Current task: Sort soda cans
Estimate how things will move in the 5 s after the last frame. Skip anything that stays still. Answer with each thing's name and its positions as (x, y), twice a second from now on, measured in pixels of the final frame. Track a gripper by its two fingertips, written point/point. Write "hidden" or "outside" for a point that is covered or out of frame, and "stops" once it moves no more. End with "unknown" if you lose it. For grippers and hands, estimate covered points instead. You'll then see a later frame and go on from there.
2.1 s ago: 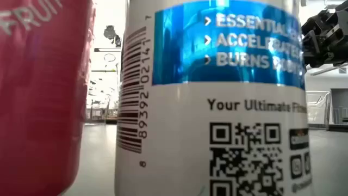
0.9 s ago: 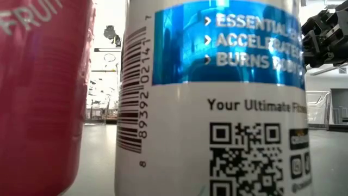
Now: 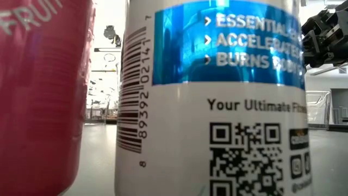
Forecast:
robot's right gripper: (272, 54)/(270, 56) (272, 54)/(270, 56) (272, 54)/(270, 56) (272, 54)/(270, 56) (267, 47)/(266, 51) (255, 36)/(255, 37) (245, 58)/(246, 58) (232, 59)/(237, 64) (223, 53)/(227, 60) (230, 74)/(234, 78) (232, 96)/(234, 97)

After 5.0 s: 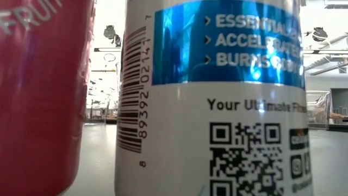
robot's right gripper: (232, 96)/(234, 97) (224, 93)/(224, 93) (204, 100)/(204, 100) (189, 92)/(189, 92) (187, 98)/(187, 98) (187, 99)/(187, 99) (184, 98)/(184, 98) (185, 97)/(184, 97) (184, 71)/(185, 71) (218, 65)/(219, 66) (243, 81)/(247, 82)

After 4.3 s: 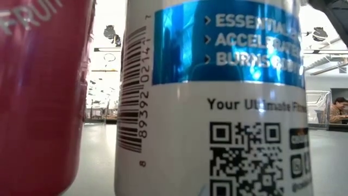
clear plastic bin: (291, 109) (291, 109) (291, 109) (290, 109) (288, 107) (291, 104) (290, 102) (290, 103) (291, 104) (293, 104) (294, 105)
robot's right gripper: (205, 70)/(206, 71) (237, 74)/(240, 75) (247, 94)/(255, 95) (249, 110)/(258, 111) (249, 110)/(249, 110) (239, 104)/(239, 105) (230, 100)/(230, 100) (229, 108)/(229, 108) (228, 107)/(230, 108) (226, 106)/(233, 108) (227, 83)/(233, 86)

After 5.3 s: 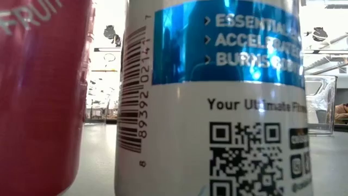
robot's left gripper: (95, 50)/(93, 47) (95, 50)/(93, 47) (95, 50)/(93, 47) (95, 46)/(94, 43) (94, 17)/(93, 15) (96, 18)/(97, 17) (103, 40)/(110, 28) (66, 64)/(81, 59) (48, 71)/(64, 71) (46, 87)/(62, 87) (44, 101)/(59, 101)
robot's right gripper: (227, 60)/(232, 63) (221, 35)/(224, 39) (236, 33)/(236, 39) (240, 35)/(241, 41) (237, 33)/(240, 40) (236, 34)/(238, 41) (238, 36)/(240, 41) (238, 36)/(239, 41) (237, 35)/(238, 40) (233, 31)/(234, 37) (232, 30)/(233, 36)

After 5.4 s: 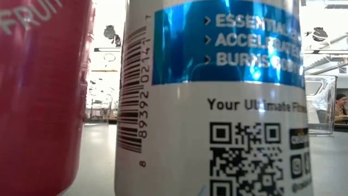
clear plastic bin: (85, 103) (91, 101) (96, 100) (100, 100) stops
robot's left gripper: (52, 103)/(52, 103) (61, 98)/(61, 98) (70, 95)/(70, 95) (73, 99)/(73, 99) (76, 100)/(77, 100) (76, 100)/(80, 99) (76, 97)/(80, 97) (80, 85)/(83, 84) (85, 63)/(88, 61) (108, 29)/(109, 26) (114, 36)/(115, 30)
robot's right gripper: (233, 30)/(234, 36) (233, 31)/(234, 36) (233, 31)/(233, 36) (237, 34)/(237, 40) stops

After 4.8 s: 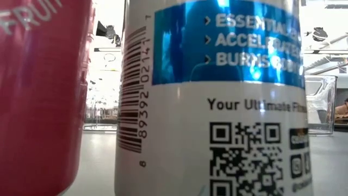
robot's left gripper: (111, 32)/(111, 29) (113, 44)/(117, 34) (120, 37)/(124, 25) (119, 39)/(127, 21) stops
robot's right gripper: (237, 35)/(239, 41) (237, 35)/(239, 41) (237, 35)/(239, 41) (237, 35)/(239, 41) (234, 38)/(237, 43) (234, 42)/(237, 47) (228, 41)/(239, 56) (226, 38)/(239, 56) (232, 27)/(242, 42) (266, 23)/(275, 36) (292, 4)/(308, 23)

